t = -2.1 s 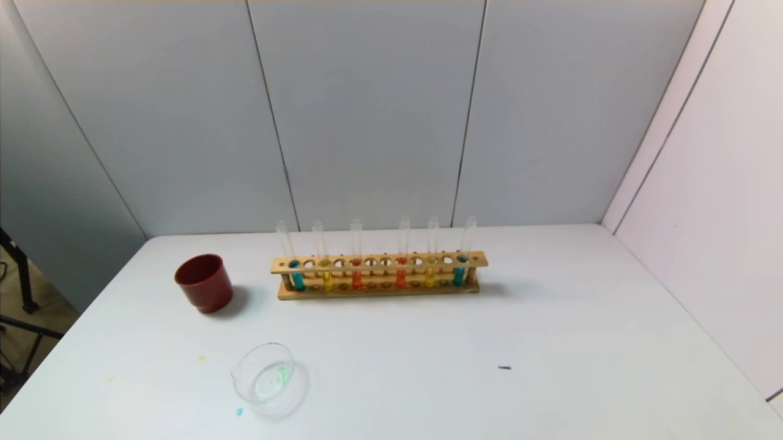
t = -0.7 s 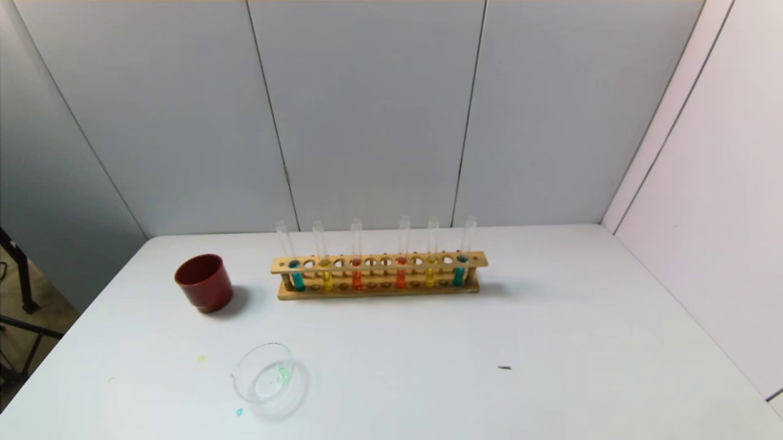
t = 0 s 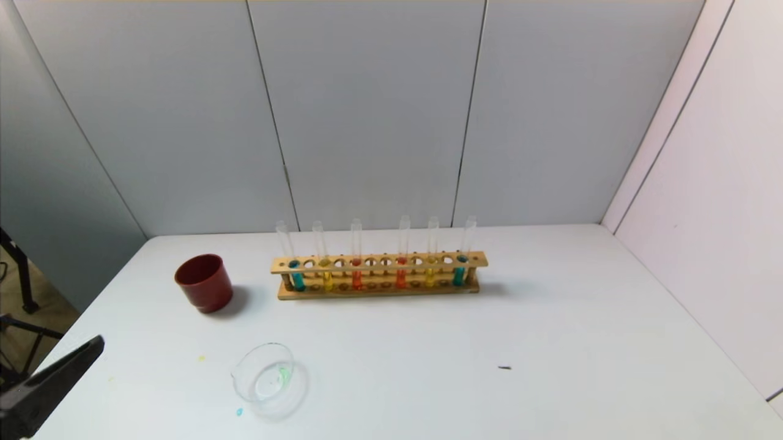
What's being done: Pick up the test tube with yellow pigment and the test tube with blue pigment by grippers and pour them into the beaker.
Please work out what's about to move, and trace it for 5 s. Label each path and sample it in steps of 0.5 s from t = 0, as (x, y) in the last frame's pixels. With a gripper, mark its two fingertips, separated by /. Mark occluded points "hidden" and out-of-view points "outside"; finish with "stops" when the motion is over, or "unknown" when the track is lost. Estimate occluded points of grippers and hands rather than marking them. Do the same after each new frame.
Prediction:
test tube with blue pigment: (290, 257) (290, 257) (290, 257) (290, 257) (290, 257) (290, 257) (290, 257) (289, 257) (284, 244) (274, 228) (260, 213)
robot's left gripper: (14, 331)/(97, 348) (138, 262)/(201, 272) (217, 241)/(272, 248) (248, 247)/(298, 253) (260, 244)/(307, 250) (267, 240)/(309, 245) (284, 242)/(294, 243) (283, 243)/(291, 244) (277, 234)/(285, 234) (267, 216)/(275, 217) (258, 195)/(266, 196)

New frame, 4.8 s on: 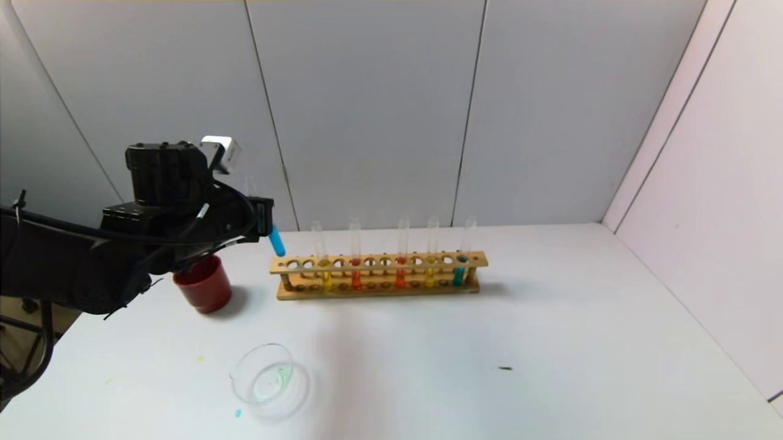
test tube with blue pigment: (266, 218) (250, 211) (218, 255) (197, 292) (183, 315) (172, 331) (170, 356) hidden hidden (177, 397) (181, 394)
robot's left gripper: (262, 204)/(270, 205) (247, 192)/(256, 193) (220, 234)/(229, 236) (198, 274)/(207, 277) (187, 295)/(196, 300) (181, 312)/(190, 318) (190, 326)/(198, 334) (187, 362)/(194, 372) (190, 383)/(194, 393) (198, 381)/(202, 392) (211, 368)/(214, 378)

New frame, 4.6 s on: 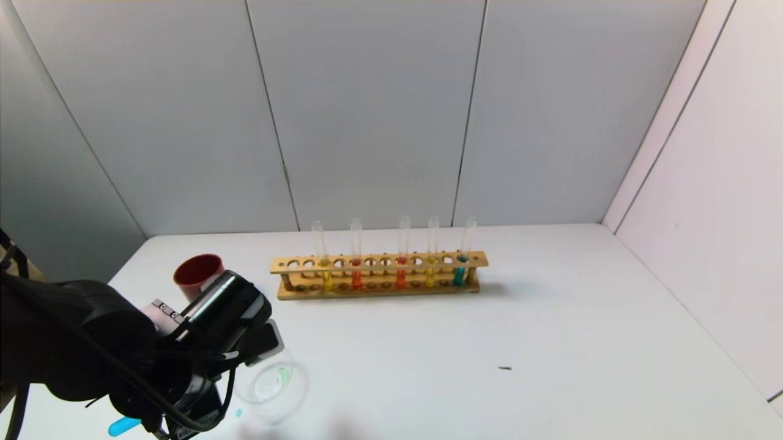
test tube with blue pigment: (177, 397) (181, 393) (185, 389) (184, 385) stops
robot's left gripper: (200, 379)/(203, 390) (212, 370)/(215, 380) (213, 371)/(215, 381) (209, 371)/(210, 382) (213, 370)/(213, 381) (209, 375)/(208, 386) (208, 371)/(207, 382) (210, 372)/(208, 384) stops

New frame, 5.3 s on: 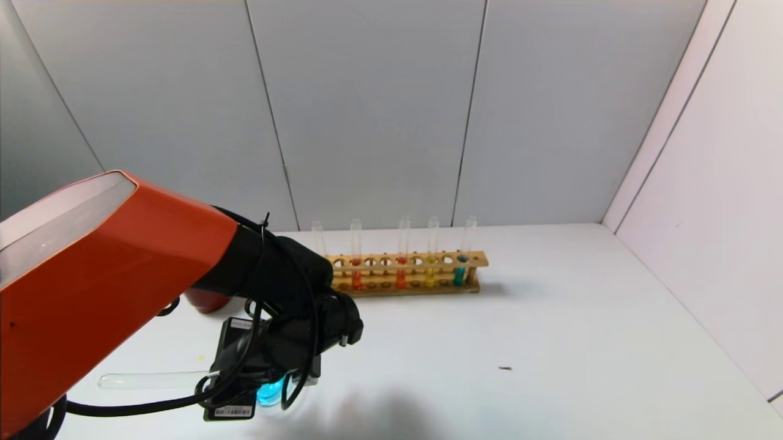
test tube with blue pigment: (186, 379) (187, 377) (190, 374) (189, 357) (182, 322) (175, 248) (181, 208) (196, 222) (199, 251) (199, 268) (201, 273)
robot's left gripper: (214, 375)/(212, 387) (228, 359)/(227, 371) (218, 369)/(217, 380) (218, 356)/(220, 367) (208, 307)/(215, 314) (182, 219)/(192, 222) (177, 188)/(187, 189) (196, 206)/(205, 206) (197, 231)/(206, 232) (197, 253)/(206, 254) (195, 258)/(209, 259)

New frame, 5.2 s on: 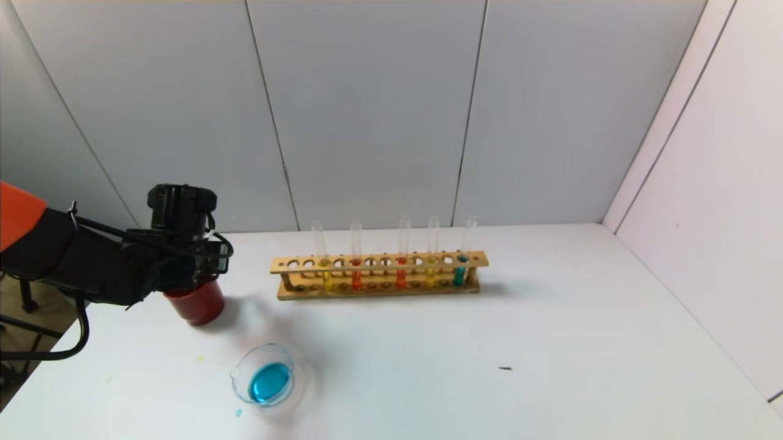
robot's left gripper: (188, 254)/(216, 255) (172, 229)/(232, 233) (172, 223)/(239, 227) (216, 253)/(282, 250) (266, 250)/(326, 250) (295, 245)/(349, 245) (294, 240)/(346, 240) (293, 238)/(345, 237) (304, 239)/(335, 239) (315, 239)/(323, 239) (313, 234)/(321, 234)

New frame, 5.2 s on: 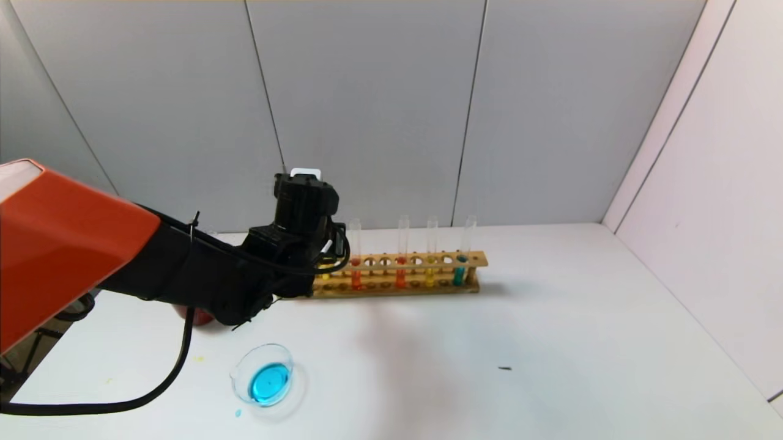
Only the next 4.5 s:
test tube with yellow pigment: (321, 243) (313, 227) (295, 216) (274, 206) (234, 224) (202, 267) (180, 322) (161, 367) (159, 392) (180, 387)
robot's left gripper: (311, 226)/(320, 226) (309, 208)/(317, 208) (302, 186)/(311, 186) (269, 182)/(279, 182) (229, 198)/(241, 200) (206, 246)/(217, 250) (196, 301)/(205, 307) (169, 355)/(176, 363) (183, 368)/(189, 377) (206, 365)/(211, 374)

